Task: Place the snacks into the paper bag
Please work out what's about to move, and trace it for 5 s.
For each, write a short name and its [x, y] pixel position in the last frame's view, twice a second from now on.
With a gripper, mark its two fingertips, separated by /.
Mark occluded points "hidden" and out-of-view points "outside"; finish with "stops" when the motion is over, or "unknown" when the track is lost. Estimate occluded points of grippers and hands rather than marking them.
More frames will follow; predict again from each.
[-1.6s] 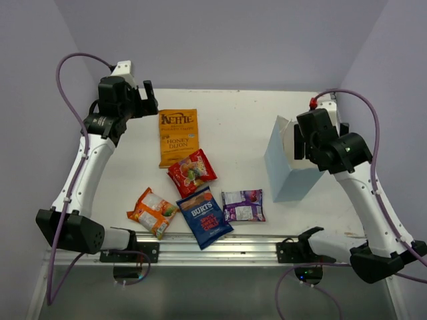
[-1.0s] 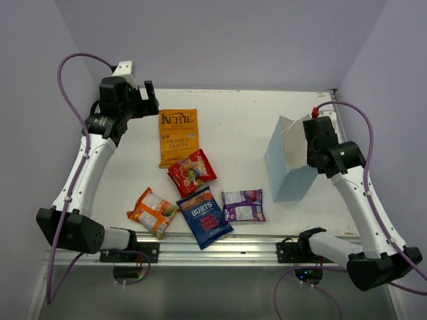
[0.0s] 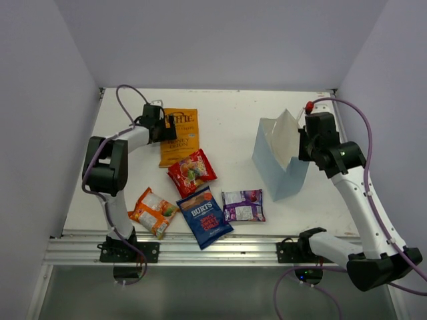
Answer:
light blue paper bag: [281, 155] [277, 154] [273, 154] [268, 156] [269, 158] [270, 158] [272, 156] [273, 154] [274, 152] stops
yellow Kettle chips bag: [179, 137] [182, 115] [215, 89] [286, 70] [290, 100] [286, 122] [288, 125] [289, 118] [285, 128] [274, 138] [272, 138]
robot's left gripper: [155, 139]/[174, 137] [170, 133]/[170, 133] [207, 63]/[207, 63] [267, 67]/[267, 67] [273, 103]/[273, 103] [276, 121]/[276, 121] [287, 127]/[286, 127] [280, 116]/[280, 116] [273, 119]/[276, 123] [225, 90]/[243, 97] [179, 149]/[199, 153]
robot's right gripper: [305, 151]/[306, 151] [301, 148]/[301, 148] [293, 146]/[293, 146] [290, 147]/[291, 147] [294, 150]/[294, 150] [295, 150]/[296, 150] [297, 151]/[298, 151] [298, 152]/[298, 152] [298, 151]/[298, 151] [298, 151]/[298, 151] [295, 148]/[295, 148]

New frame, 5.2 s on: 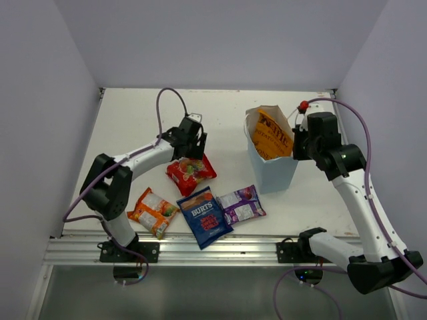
red snack bag: [191, 172] [191, 167] [212, 120] [256, 105] [278, 128] [274, 144] [272, 153] stops
blue Burts chips bag: [204, 217] [204, 217] [204, 217] [204, 217] [204, 217] [204, 217] [204, 217] [204, 217] [205, 218] [204, 213] [225, 98]
robot's left gripper: [180, 151]/[198, 154] [189, 154]/[189, 154] [208, 108]/[208, 108] [259, 48]/[259, 48] [269, 105]/[269, 105] [264, 110]/[275, 116] [207, 105]/[228, 108] [192, 175]/[209, 181] [194, 190]/[210, 196] [203, 195]/[203, 195] [225, 84]/[225, 84]

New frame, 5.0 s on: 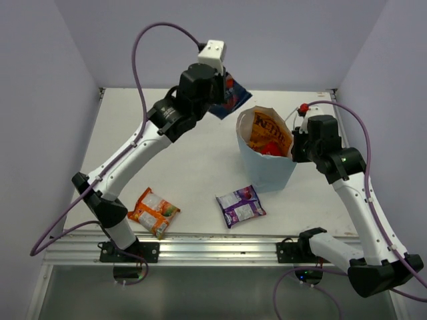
blue Burts chips bag: [225, 95] [254, 130] [257, 142] [255, 144] [255, 143] [255, 143] [255, 143] [256, 144] [256, 145] [256, 145] hidden
purple snack bag: [241, 205] [241, 205] [241, 205] [241, 205] [241, 205] [238, 204] [218, 148] [237, 116] [271, 108] [279, 101] [272, 123]
robot's left gripper: [225, 84]/[225, 84] [255, 98]/[255, 98] [249, 119]/[266, 131] [194, 124]/[219, 128] [222, 182]/[237, 194] [236, 196]/[236, 196] [204, 150]/[204, 150] [222, 84]/[222, 84] [271, 109]/[271, 109] [276, 87]/[277, 87] [262, 126]/[262, 126]

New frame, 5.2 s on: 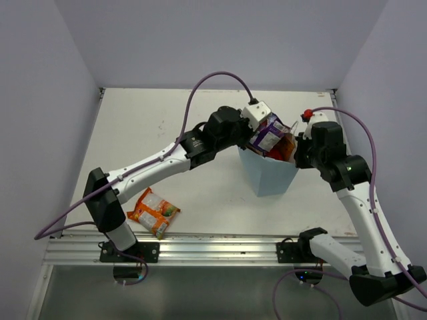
purple snack bag: [268, 134] [267, 137] [261, 143] [263, 147] [265, 146] [262, 141] [262, 141] [262, 141] [262, 142] [263, 145] [261, 146]
orange snack bag: [153, 213] [153, 213] [153, 213] [153, 213] [153, 213] [153, 213] [152, 214] [164, 200] [227, 66] [287, 137] [275, 143]
robot's left gripper: [256, 130]/[256, 130] [254, 134]/[254, 134] [249, 140]/[249, 141] [252, 144]/[252, 144] [249, 114]/[263, 134] [157, 150]/[182, 147] [146, 204]/[168, 198] [164, 189]/[165, 189] [227, 50]/[228, 49] [291, 127]/[292, 127] [269, 143]/[270, 143]

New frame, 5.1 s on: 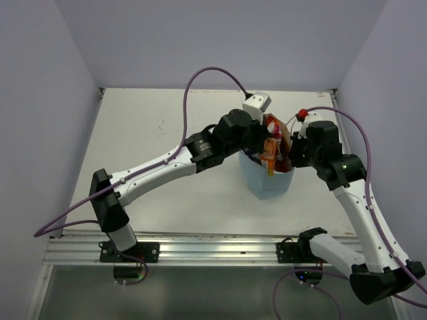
light blue paper bag: [266, 156] [266, 156] [265, 157] [265, 157] [265, 157] [265, 157] [265, 157] [264, 157] [259, 155] [244, 157] [230, 159]
yellow Kettle chips bag: [274, 143] [274, 143] [274, 144] [273, 144] [272, 143] [272, 143] [272, 143] [270, 143] [264, 140] [249, 141] [235, 143]
red snack bag: [276, 163] [275, 162] [275, 163] [274, 164] [274, 164] [274, 164] [274, 164] [273, 164] [268, 163] [253, 163] [239, 165]
blue Burts chips bag: hidden [254, 155] hidden [254, 157] [254, 157] [254, 157] [254, 157] [252, 156] [246, 154] [230, 152] [215, 153]
purple snack bag: [260, 146] [260, 145] [259, 147] [259, 143] [259, 143] [259, 143] [259, 143] [258, 142] [255, 140] [241, 140] [226, 142]
orange snack bag: [271, 145] [264, 136] [268, 152] [265, 153] [265, 154] [266, 155] [266, 155] [265, 155] [261, 153] [246, 154] [231, 157]
robot's left gripper: [270, 135]/[271, 136] [260, 128]/[261, 128] [267, 145]/[268, 145] [237, 97]/[260, 108] [224, 109]/[243, 119] [220, 113]/[239, 122] [230, 119]/[248, 128] [240, 133]/[240, 133] [237, 126]/[237, 126] [221, 123]/[221, 123] [207, 124]/[207, 124]
robot's right gripper: [289, 155]/[290, 155] [290, 155]/[290, 155] [290, 154]/[290, 154] [290, 154]/[290, 154] [290, 154]/[290, 154] [290, 154]/[290, 154] [290, 154]/[290, 154] [290, 154]/[290, 154] [280, 156]/[280, 156] [264, 155]/[265, 155] [248, 163]/[248, 163]

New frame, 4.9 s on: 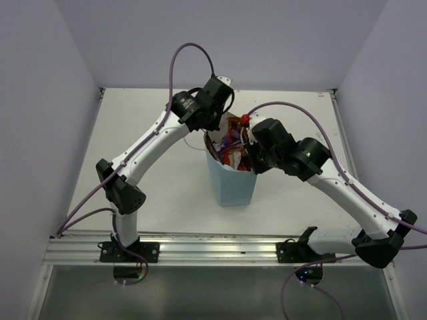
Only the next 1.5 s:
blue Burts chips bag: [216, 152] [210, 157] stops
robot's left gripper: [210, 124]/[210, 124] [201, 129]/[201, 129] [187, 88]/[211, 91] [140, 69]/[170, 65]
robot's right gripper: [250, 163]/[250, 163] [244, 165]/[245, 165] [243, 147]/[260, 141] [310, 128]/[345, 130]

